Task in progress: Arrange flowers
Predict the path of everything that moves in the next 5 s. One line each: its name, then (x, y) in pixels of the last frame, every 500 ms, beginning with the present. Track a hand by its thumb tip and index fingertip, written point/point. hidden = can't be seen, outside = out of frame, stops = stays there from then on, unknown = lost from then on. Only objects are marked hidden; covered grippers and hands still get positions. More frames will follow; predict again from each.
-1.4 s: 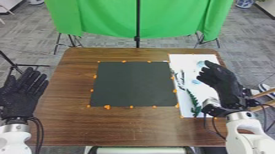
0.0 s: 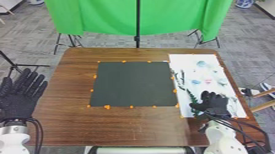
green leafy sprig: (194, 103) (195, 103) (196, 103) (196, 103) hidden hidden hidden hidden hidden hidden (109, 96)
left hand: (7, 78)/(28, 70) (11, 79)/(31, 70) (15, 79)/(34, 71) (18, 80)/(37, 72) (21, 78)/(39, 70) (24, 76)/(42, 68) (28, 74)/(45, 67) (25, 73)/(43, 64) (23, 73)/(41, 65) (22, 75)/(40, 66) (19, 77)/(38, 68)
right hand: (190, 105)/(204, 93) (191, 106)/(200, 92) (192, 106)/(197, 91) (193, 106)/(194, 91) (164, 102)/(165, 86) (135, 99)/(136, 82) (106, 95)/(107, 78) (106, 96)/(105, 81) (107, 94)/(107, 80) (109, 92)/(109, 78) (126, 88)/(127, 75)

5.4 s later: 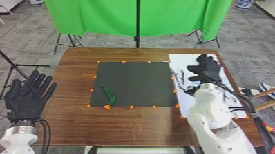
branched sprig with three buds: (225, 104) (225, 104) (225, 104) (225, 104) (218, 101) (188, 95) (158, 89) (134, 86) (132, 96) stops
left hand: (17, 80)/(36, 71) (16, 79)/(35, 71) (17, 80)/(35, 72) (17, 81)/(36, 72) (19, 81)/(37, 72) (25, 79)/(43, 71) (32, 77)/(49, 70) (37, 76)/(54, 70) (36, 77)/(52, 71) (28, 81)/(46, 74) (31, 82)/(48, 75)
right hand: (189, 79)/(188, 68) (231, 91)/(233, 82) (229, 99)/(235, 89) (226, 106)/(236, 95) (218, 102)/(229, 94) (190, 97)/(198, 88) (161, 91)/(168, 82) (138, 87)/(144, 77) (134, 92)/(140, 83) (151, 102)/(156, 90) (142, 104)/(146, 92)

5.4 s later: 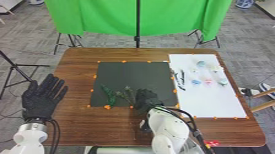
dark forked sprig: (178, 80) (178, 80) (178, 80) (178, 80) (178, 80) (177, 79) (172, 77) (162, 82) (157, 92) hidden hidden
left hand: (34, 82)/(51, 75) (35, 81)/(52, 74) (36, 79)/(53, 73) (37, 78)/(54, 71) (30, 78)/(48, 71) (23, 78)/(41, 70) (20, 78)/(39, 71) (23, 79)/(41, 72) (25, 80)/(43, 73) (26, 81)/(44, 74) (27, 81)/(45, 74)
right hand: (136, 107)/(138, 94) (152, 98)/(153, 88) (168, 89)/(168, 81) (183, 80)/(183, 75) (179, 81)/(179, 73) (174, 82)/(175, 72) (166, 81)/(169, 70) (156, 87)/(160, 73) (149, 99)/(154, 83) (146, 99)/(152, 83) (144, 94)/(151, 80)

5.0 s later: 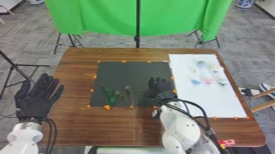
left hand: (27, 81)/(45, 74) (27, 82)/(45, 75) (27, 83)/(46, 76) (28, 84)/(46, 77) (28, 84)/(46, 77) (28, 84)/(46, 77) (31, 82)/(48, 75) (32, 81)/(49, 74) (30, 81)/(48, 74) (20, 79)/(37, 72) (10, 74)/(29, 66)
right hand: (144, 94)/(151, 80) (148, 97)/(153, 83) (151, 98)/(157, 83) (155, 98)/(159, 84) (157, 95)/(160, 80) (162, 92)/(164, 78) (179, 92)/(180, 82) (187, 91)/(189, 83) (162, 81)/(163, 72) (111, 78)/(108, 68) (85, 94)/(78, 81)

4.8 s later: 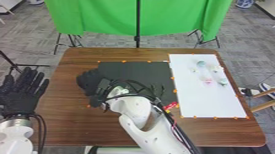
left hand: (9, 76)/(28, 68) (11, 72)/(29, 64) (13, 69)/(31, 61) (13, 68)/(32, 61) (15, 69)/(34, 61) (16, 69)/(35, 62) (18, 70)/(37, 63) (20, 72)/(38, 64) (22, 74)/(39, 66) (23, 76)/(40, 68) (25, 77)/(41, 69)
right hand: (85, 93)/(79, 80) (84, 95)/(77, 82) (82, 98)/(75, 86) (85, 102)/(77, 90) (90, 99)/(85, 88) (92, 96)/(88, 85) (94, 93)/(92, 83) (111, 89)/(110, 79) (150, 84)/(151, 74) (189, 79)/(192, 68) (209, 77)/(214, 66)

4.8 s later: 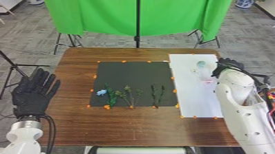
pink flower: (208, 81) hidden hidden hidden hidden hidden hidden (105, 82) (107, 83) stops
left hand: (25, 78)/(40, 69) (25, 77)/(41, 68) (26, 75)/(42, 68) (31, 74)/(46, 66) (35, 72)/(50, 65) (36, 71)/(52, 64) (36, 71)/(52, 64) (36, 71)/(52, 64) (37, 74)/(53, 66) (37, 77)/(54, 70) (35, 82)/(52, 75)
right hand: (212, 76)/(217, 64) (205, 78)/(210, 69) (199, 81)/(203, 74) (157, 77)/(158, 68) (115, 73)/(113, 62) (100, 74)/(97, 62) (103, 77)/(100, 66) (106, 76)/(105, 65) (110, 71)/(111, 58) (148, 66)/(150, 54) (210, 71)/(212, 65)

